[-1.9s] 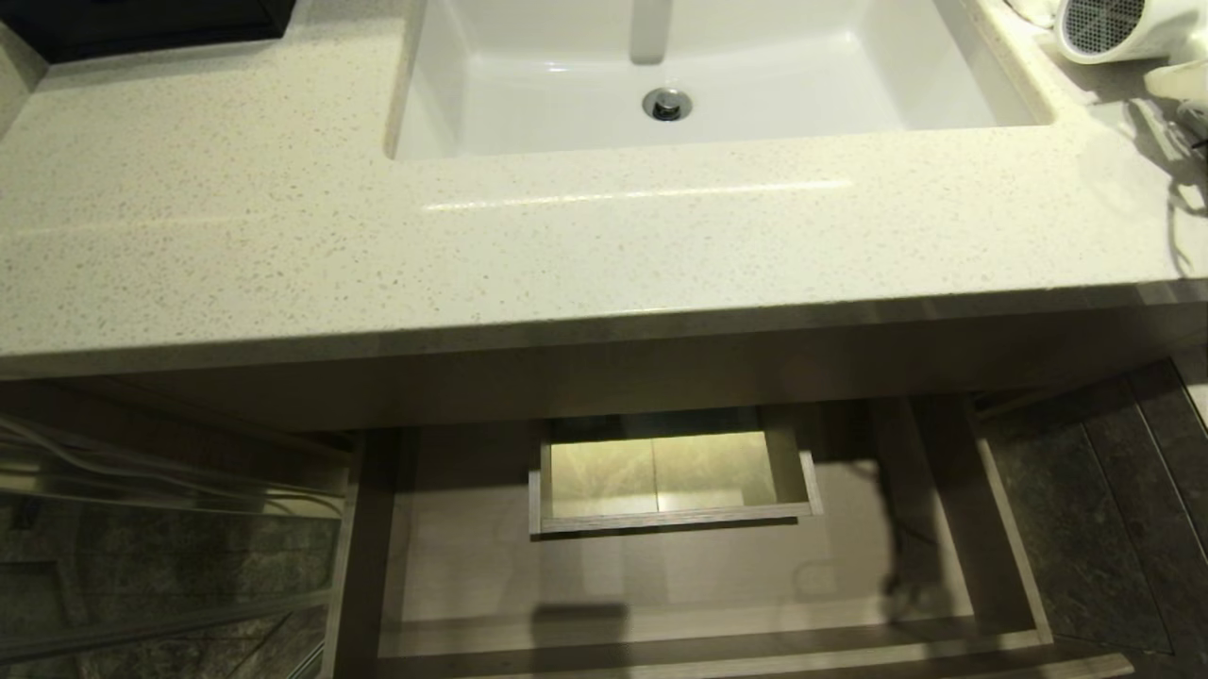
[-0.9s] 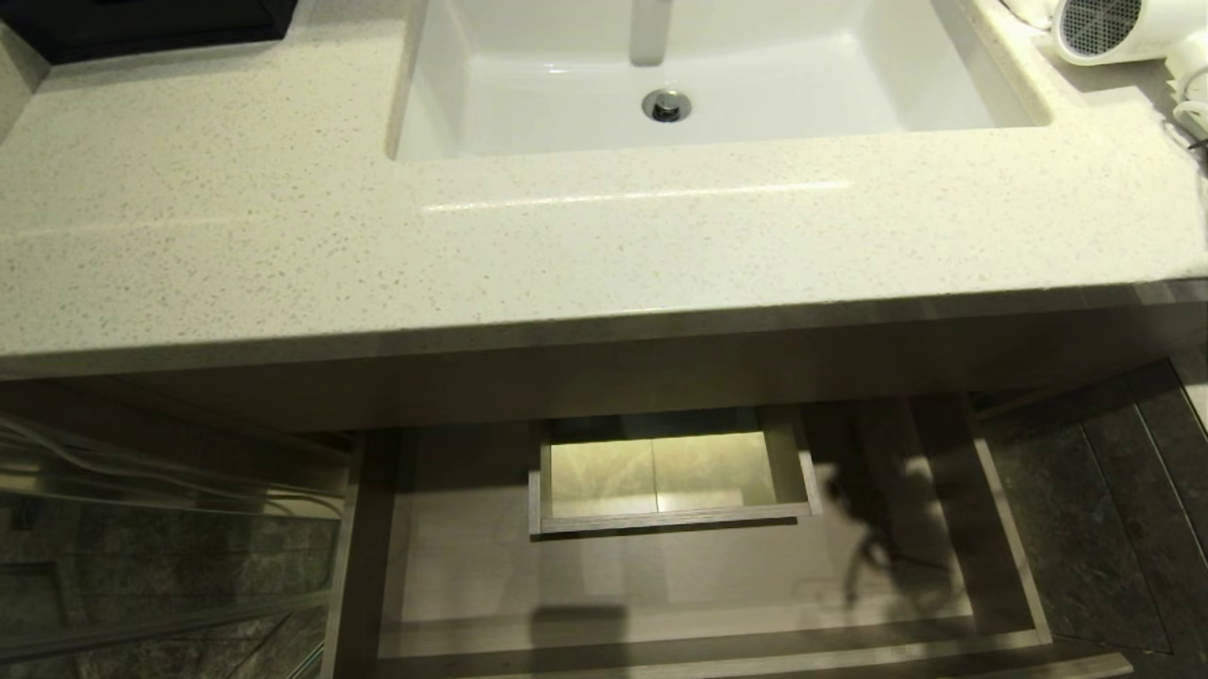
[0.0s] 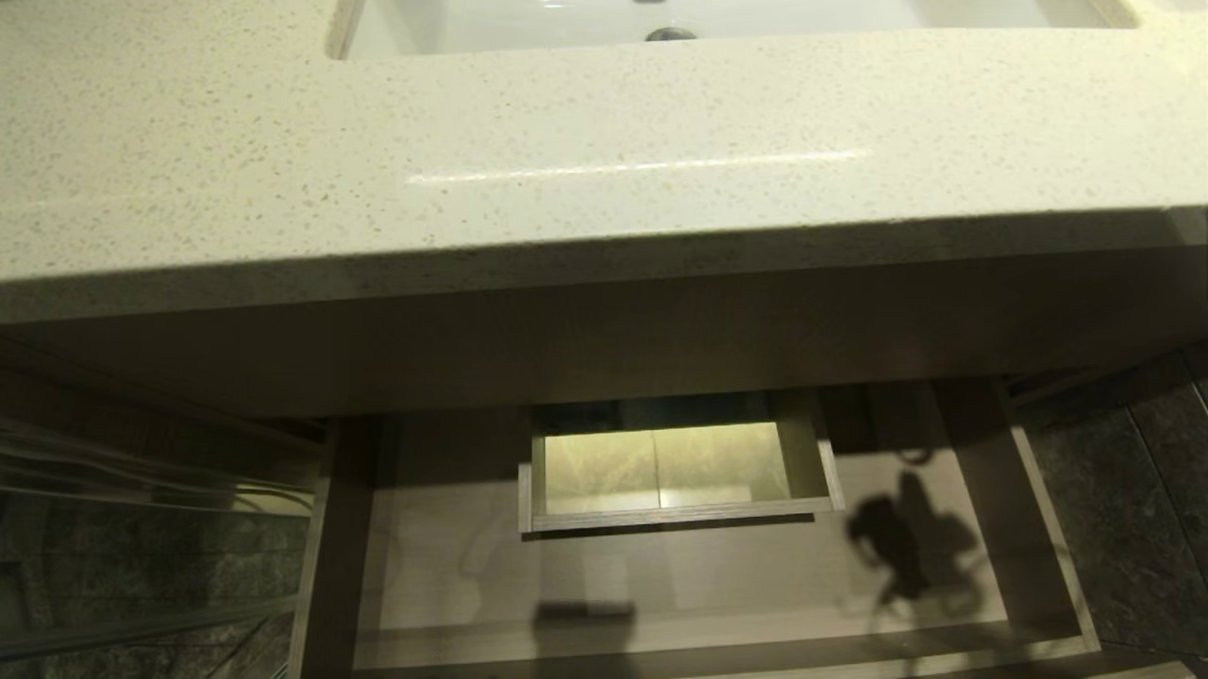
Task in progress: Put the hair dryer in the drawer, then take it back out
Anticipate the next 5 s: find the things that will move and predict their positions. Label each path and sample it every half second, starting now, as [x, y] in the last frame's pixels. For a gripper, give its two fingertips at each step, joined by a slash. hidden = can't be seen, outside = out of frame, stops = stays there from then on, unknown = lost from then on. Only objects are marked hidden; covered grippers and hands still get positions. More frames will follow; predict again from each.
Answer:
light wooden drawer: [687, 547] [684, 523] [681, 478] [676, 426] [674, 380] [675, 350] [678, 344] [680, 342] [683, 340] [682, 339] [677, 323]
robot's right gripper: outside outside outside outside outside outside outside outside outside outside [1170, 448]/[1173, 446]

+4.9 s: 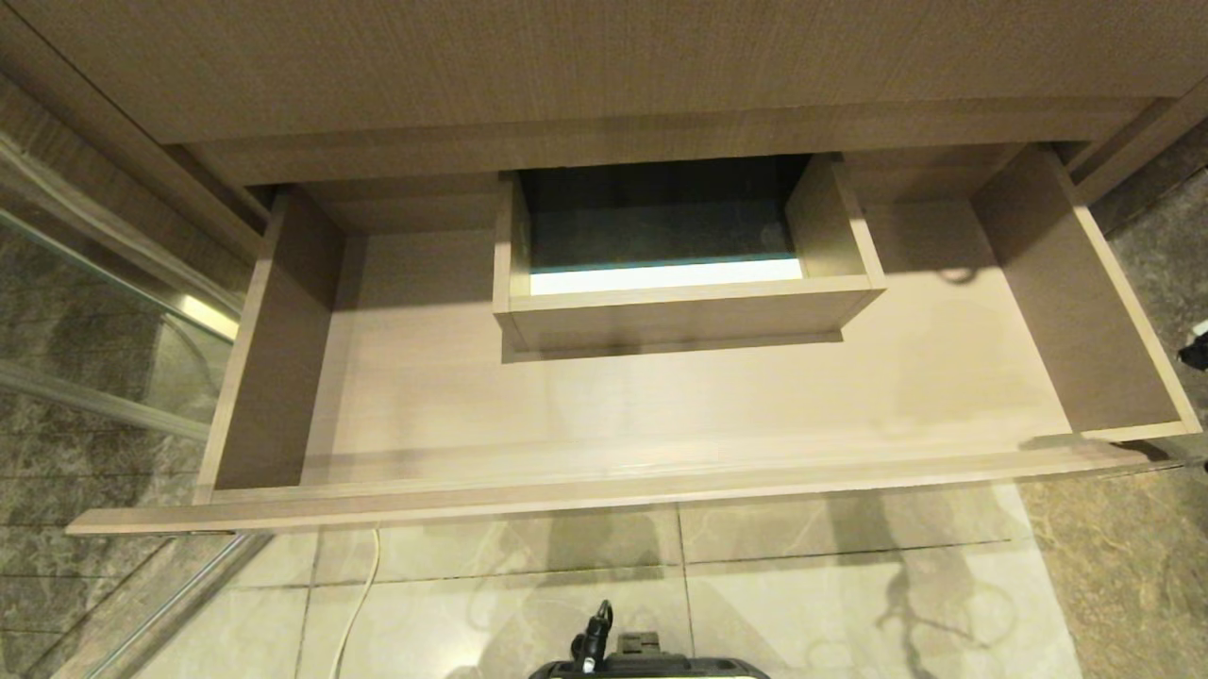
light wooden drawer: [679, 339] [669, 278] [659, 204] [655, 168] stops
robot's right gripper: [1183, 463]/[1186, 461] [1126, 350]/[1128, 348] [1120, 271]/[1123, 270] [1141, 301]/[1144, 300] [1178, 356]/[1181, 355] outside outside outside stops

